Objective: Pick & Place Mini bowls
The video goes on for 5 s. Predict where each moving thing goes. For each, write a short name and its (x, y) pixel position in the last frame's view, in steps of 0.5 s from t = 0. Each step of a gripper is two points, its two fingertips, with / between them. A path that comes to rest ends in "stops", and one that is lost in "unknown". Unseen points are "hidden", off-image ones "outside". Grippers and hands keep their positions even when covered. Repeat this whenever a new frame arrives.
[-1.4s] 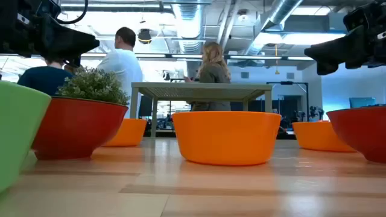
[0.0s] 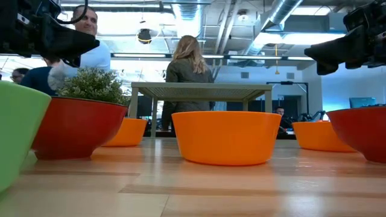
robot's left gripper: (99, 43)/(95, 40) (99, 43)/(95, 40) (99, 43)/(95, 40) (98, 43)/(95, 38) (100, 20)/(96, 12) outside (63, 61)/(60, 55) (32, 106)/(31, 103) (34, 117)/(34, 116) (25, 127)/(24, 127) (46, 112)/(46, 112)
robot's right gripper: (309, 51)/(304, 54) (309, 51)/(304, 54) (309, 51)/(304, 54) (309, 51)/(304, 54) (311, 28)/(305, 32) outside/(305, 1) (267, 30)/(263, 35) (252, 32)/(249, 37) (249, 28)/(247, 33) (248, 22)/(246, 27) (248, 23)/(246, 28)

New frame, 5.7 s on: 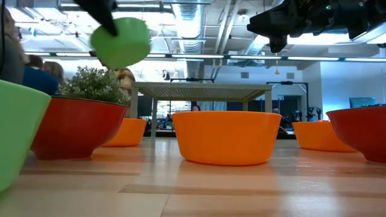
green mini bowl: (121, 43) (143, 63) (155, 76) (156, 74) (162, 74) (169, 75) stops
robot's left gripper: (120, 35)/(120, 35) (150, 60)/(149, 60) (150, 78)/(150, 78) (151, 74)/(150, 74) (156, 71)/(156, 71) (163, 69)/(162, 69) (164, 45)/(163, 45) (128, 12)/(124, 5) (130, 44)/(126, 40) stops
robot's right gripper: (248, 23)/(246, 28) (248, 21)/(246, 26) (248, 21)/(246, 26) (248, 20)/(246, 25) (248, 20)/(246, 25) (248, 20)/(246, 25) (248, 22)/(246, 27) (244, 39)/(242, 44) (232, 50)/(229, 56) (219, 103)/(215, 105) (231, 96)/(225, 106)

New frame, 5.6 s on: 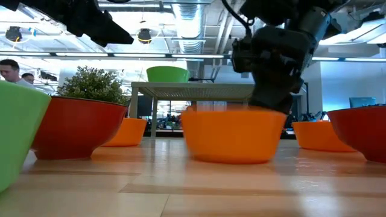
orange mini bowl: (233, 136) (241, 109) (241, 74) (215, 36) (213, 71) (211, 73) stops
robot's left gripper: (133, 40)/(129, 37) (134, 36)/(130, 32) (136, 31)/(132, 27) (138, 12)/(135, 7) (143, 16)/(141, 12) (145, 20)/(143, 17) stops
robot's right gripper: (248, 126)/(250, 133) (247, 136)/(248, 138) (234, 86)/(234, 86) (217, 40)/(217, 40) (218, 77)/(218, 77) (217, 81)/(217, 81) (215, 80)/(217, 81) (228, 52)/(231, 56) (253, 32)/(250, 40) (285, 58)/(275, 65) (248, 103)/(240, 105)

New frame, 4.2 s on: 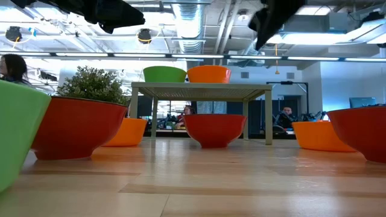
red mini bowl: (215, 130) (215, 130) (215, 130) (217, 128) (239, 56) (254, 55) (251, 72) (248, 75) stops
robot's right gripper: (264, 44)/(257, 51) (265, 68)/(257, 74) (238, 122)/(231, 120) (229, 139)/(226, 138) (247, 60)/(246, 60) (259, 53)/(258, 53) (250, 79)/(250, 79) (249, 81)/(248, 80) (249, 66)/(247, 64) (253, 22)/(250, 27) (291, 22)/(289, 31)

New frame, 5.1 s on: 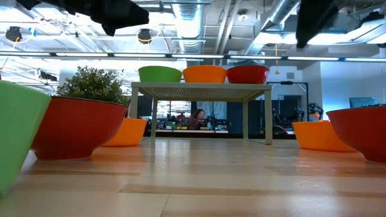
orange mini bowl: (327, 136) (327, 136) (327, 136) (327, 136) (335, 136) (299, 103) (245, 45) (212, 36) (205, 56) (204, 65) (205, 62)
robot's left gripper: (149, 20)/(148, 16) (150, 12)/(150, 7) (151, 11)/(150, 6) (151, 6)/(151, 1) (152, 1)/outside (152, 0)/outside outside outside (151, 0)/outside (152, 3)/outside (152, 3)/outside
robot's right gripper: (296, 46)/(297, 51) (300, 98)/(308, 99) (296, 118)/(304, 120) (295, 123)/(303, 125) (305, 133)/(312, 134) (301, 108)/(301, 108) (234, 12)/(234, 13) (209, 25)/(209, 25) (208, 57)/(208, 57) (207, 68)/(206, 68) (207, 57)/(207, 57)

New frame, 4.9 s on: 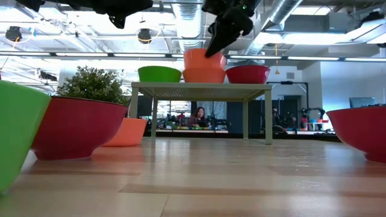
orange mini bowl: (204, 60) (205, 69) (204, 72) stops
robot's left gripper: (152, 3)/outside (152, 3)/outside (152, 3)/outside (152, 3)/outside (152, 3)/outside (153, 6)/outside (147, 61)/(146, 55) (131, 87)/(132, 82) (129, 117)/(131, 115) (130, 116)/(131, 115) (128, 126)/(128, 126)
robot's right gripper: (206, 57)/(206, 57) (209, 60)/(208, 60) (207, 50)/(204, 51) (230, 5)/(226, 9) (272, 42)/(267, 47) (278, 59)/(273, 65) (280, 58)/(274, 65) stops

